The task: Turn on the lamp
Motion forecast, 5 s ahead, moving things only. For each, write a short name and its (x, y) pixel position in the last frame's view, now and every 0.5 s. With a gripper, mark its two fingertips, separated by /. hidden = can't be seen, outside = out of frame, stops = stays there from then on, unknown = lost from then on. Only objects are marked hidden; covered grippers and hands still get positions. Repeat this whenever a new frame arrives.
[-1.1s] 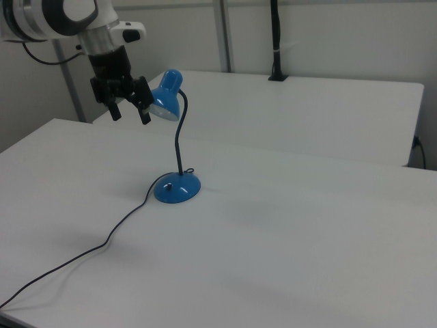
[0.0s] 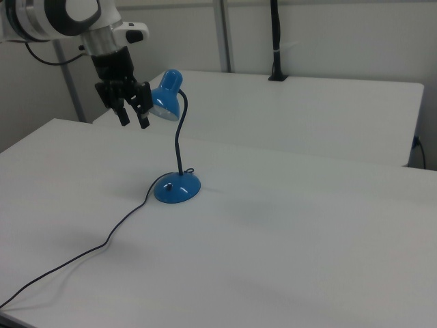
gripper: (147, 126)/(127, 124) (138, 128)/(138, 128) (140, 134)/(140, 134) (150, 157)/(150, 157) (160, 176)/(160, 176) (166, 177)/(166, 177) (167, 183)/(167, 183) (168, 182)/(168, 182) (170, 182)/(170, 182) (171, 182)/(171, 182) (171, 178)/(171, 178)

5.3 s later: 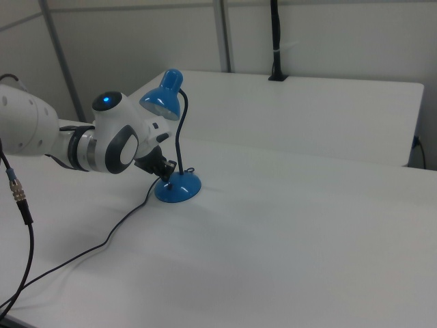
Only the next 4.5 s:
gripper: (168, 179)/(168, 179) (167, 181)/(167, 181) (169, 184)/(169, 184) (170, 183)/(170, 183) (175, 181)/(175, 181) (170, 184)/(170, 184) (145, 180)/(145, 180) (127, 159)/(127, 159) (143, 144)/(124, 142) (154, 140)/(125, 136)

